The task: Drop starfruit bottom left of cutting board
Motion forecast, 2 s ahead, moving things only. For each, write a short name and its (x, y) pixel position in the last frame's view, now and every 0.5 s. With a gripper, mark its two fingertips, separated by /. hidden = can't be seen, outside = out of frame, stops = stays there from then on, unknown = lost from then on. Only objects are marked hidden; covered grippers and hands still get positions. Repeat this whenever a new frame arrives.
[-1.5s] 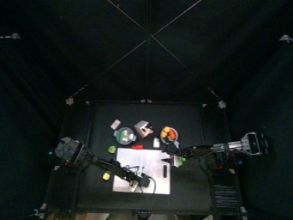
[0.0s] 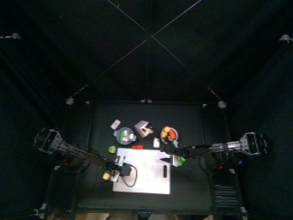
left gripper: (122, 176)/(124, 170) (118, 171)/(119, 165) (115, 167)/(115, 160) (113, 164)/(114, 157) (113, 164)/(114, 157)

